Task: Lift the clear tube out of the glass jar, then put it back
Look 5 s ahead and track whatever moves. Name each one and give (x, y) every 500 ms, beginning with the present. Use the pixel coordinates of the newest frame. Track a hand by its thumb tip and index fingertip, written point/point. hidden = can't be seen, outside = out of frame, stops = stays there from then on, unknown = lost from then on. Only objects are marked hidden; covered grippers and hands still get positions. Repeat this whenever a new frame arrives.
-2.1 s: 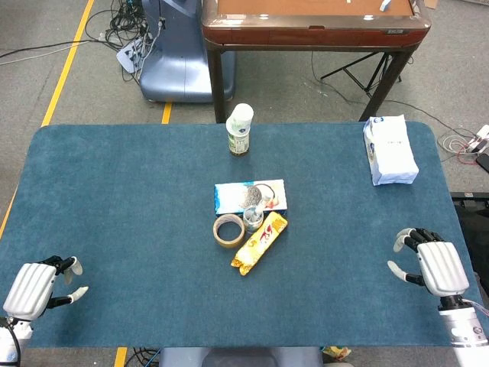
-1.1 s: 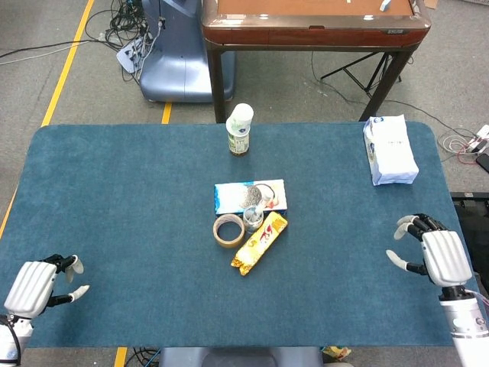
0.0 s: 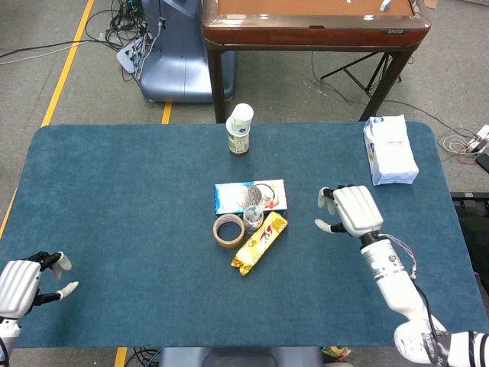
left robot hand: (78, 283)/(70, 269) (74, 281)/(65, 268) (72, 281)/(63, 268) (68, 280)/(59, 267) (67, 280)/(57, 267) (66, 280)/(56, 267) (65, 280)/(55, 267) (66, 281)/(56, 268) (70, 282)/(60, 268) stops
right robot hand: (316, 221)/(320, 206) (303, 210)/(298, 211) (290, 209)/(285, 212) (280, 204)/(276, 208) (276, 198)/(271, 203) (273, 194)/(267, 199) (266, 192)/(261, 197) (270, 191)/(266, 194) (282, 189)/(279, 188) (277, 193)/(277, 183) (263, 204)/(265, 175)

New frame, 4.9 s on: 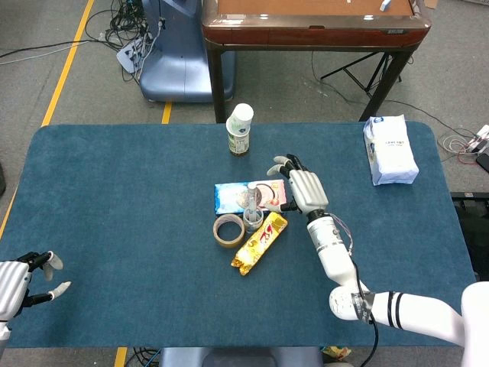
clear tube with white cap: (252, 204) (252, 204) (252, 204) (252, 204) (252, 204) (252, 203) (253, 203) (252, 200) (269, 196) (305, 195) (309, 200)
left robot hand: (70, 282)/(61, 268) (70, 282)/(61, 268) (70, 282)/(60, 268) (69, 282)/(60, 268) (68, 282)/(59, 268) (68, 282)/(59, 268) (68, 282)/(59, 268) (72, 283)/(63, 269) (76, 284)/(67, 270) (79, 285)/(71, 271) (80, 285)/(72, 271)
right robot hand: (265, 204)/(267, 174) (253, 206)/(258, 182) (254, 196)/(257, 184) (251, 200)/(255, 188) (250, 200)/(254, 188) (250, 198)/(254, 188) (251, 197)/(253, 188) (251, 196)/(251, 186) (270, 193)/(270, 182) (304, 191)/(305, 183) (311, 198)/(310, 189)

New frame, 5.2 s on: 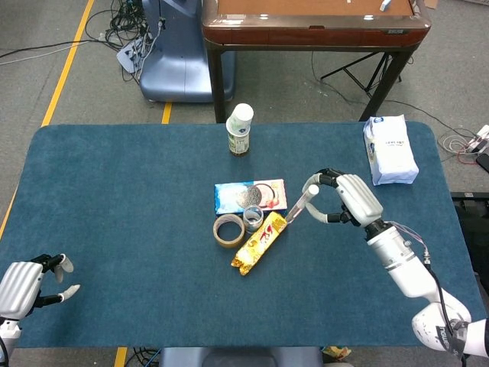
clear tube with white cap: (302, 204) (301, 210) (300, 213) (312, 209) (311, 210) (318, 209) (316, 209) (306, 209) (315, 210) (293, 205) (269, 195)
right robot hand: (306, 203)/(304, 192) (306, 208)/(303, 197) (305, 211)/(303, 201) (314, 208)/(313, 199) (314, 209)/(313, 198) (319, 208)/(319, 198) (318, 209)/(316, 198) (311, 209)/(309, 198) (317, 210)/(316, 199) (297, 206)/(295, 195) (271, 195)/(270, 184)

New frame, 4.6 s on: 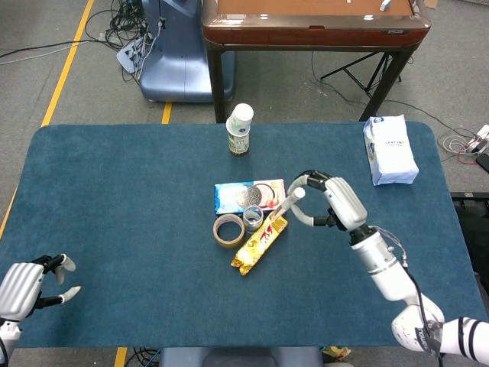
clear tube with white cap: (287, 204) (264, 193) (255, 196) (254, 201) (255, 207) (256, 212) (261, 216) stops
right robot hand: (291, 205)/(289, 193) (266, 192)/(265, 182) (258, 194)/(256, 183) (258, 199)/(257, 187) (257, 204)/(254, 192) (256, 208)/(253, 198) (258, 213)/(258, 202) (262, 210)/(270, 203) (299, 213)/(304, 203) (356, 231)/(363, 223) (404, 247)/(413, 241)

